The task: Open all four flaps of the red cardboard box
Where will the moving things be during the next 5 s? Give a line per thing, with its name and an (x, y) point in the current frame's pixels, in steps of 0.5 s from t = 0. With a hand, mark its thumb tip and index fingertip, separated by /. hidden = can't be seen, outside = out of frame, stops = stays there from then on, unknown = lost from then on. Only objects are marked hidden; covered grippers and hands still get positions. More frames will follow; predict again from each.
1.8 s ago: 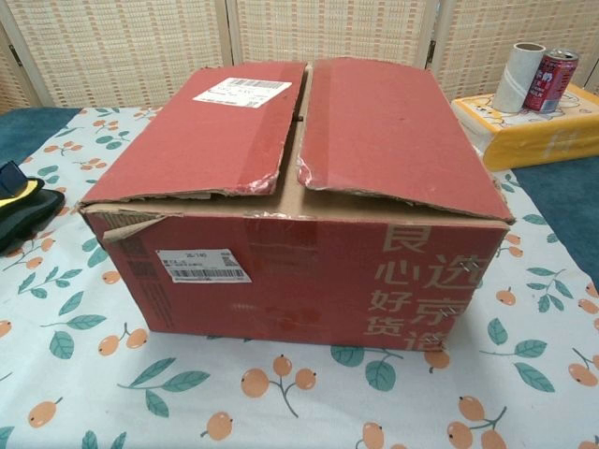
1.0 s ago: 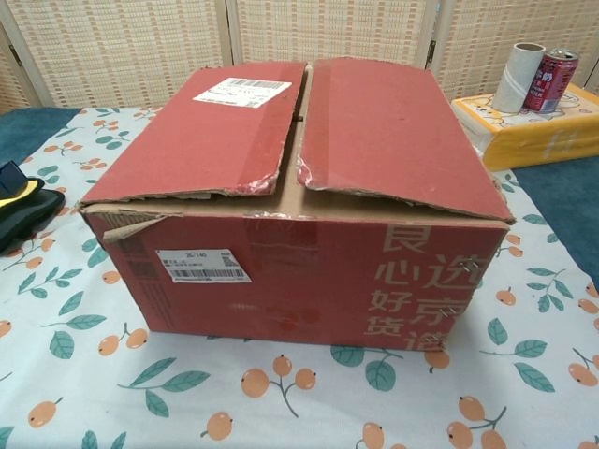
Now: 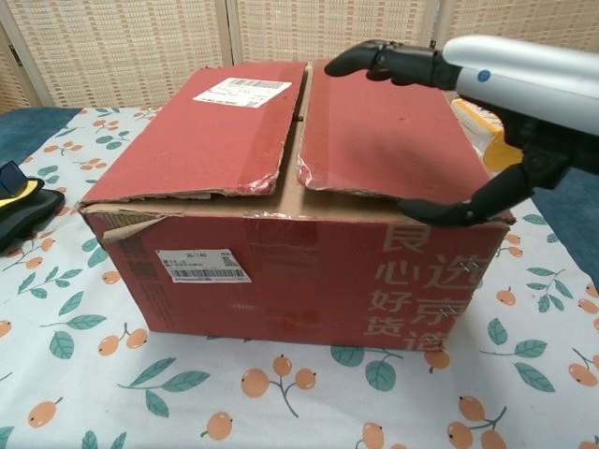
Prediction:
left robot hand: outside outside outside outside outside outside (0, 210)/(21, 94) (56, 193)/(110, 76) (121, 187)/(182, 67) (185, 207)/(255, 86) (233, 214)/(305, 94)
right robot hand: (399, 205)/(326, 71) (351, 208)/(283, 84) (330, 184)/(267, 59) (396, 116)/(355, 16) outside outside outside outside outside outside outside

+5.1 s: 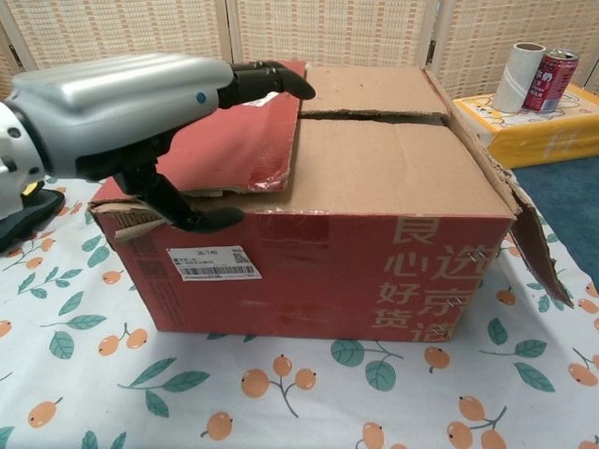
red cardboard box: (310, 199) (310, 199) (310, 199) (309, 195) (298, 188) (303, 196) (307, 200) stops
left robot hand: (242, 215)/(314, 95) (252, 205)/(314, 93) (255, 191)/(316, 69) (236, 129)/(285, 0) (116, 87)/(142, 0) outside outside outside outside outside outside
right robot hand: outside outside outside outside outside outside outside (444, 116)/(398, 24) (406, 131)/(363, 46) (393, 113)/(358, 54) (387, 89)/(356, 10)

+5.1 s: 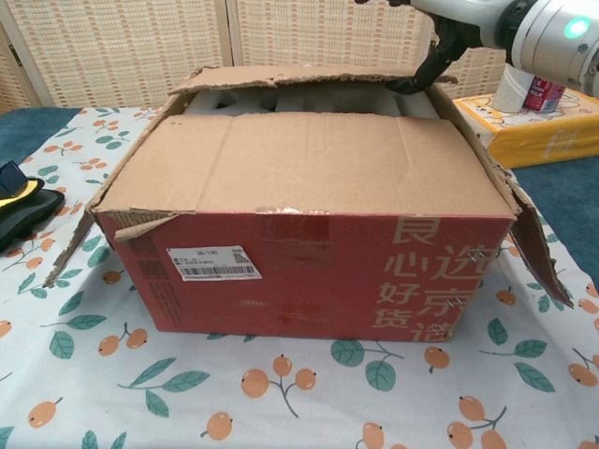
red cardboard box: (307, 199) (307, 181) (307, 181) (307, 188) (307, 200) stops
right robot hand: (386, 84)/(356, 1) (377, 6)/(351, 0) outside outside outside (413, 42)/(379, 8) (425, 97)/(386, 32) (412, 122)/(371, 57) (407, 125)/(368, 62) (409, 119)/(372, 58) (418, 117)/(379, 56)

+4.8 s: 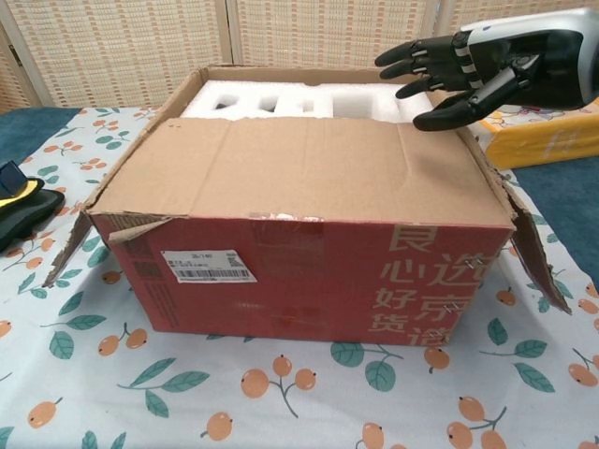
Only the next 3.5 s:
red cardboard box: (305, 203) (305, 202) (304, 199) (303, 182) (302, 171) (301, 177) (305, 195) (305, 211)
right robot hand: (414, 123)/(375, 63) (424, 107)/(384, 47) (434, 85)/(391, 22) (457, 30)/(406, 0) outside (478, 16)/(449, 0) (552, 3)/(509, 0) (593, 45)/(567, 61)

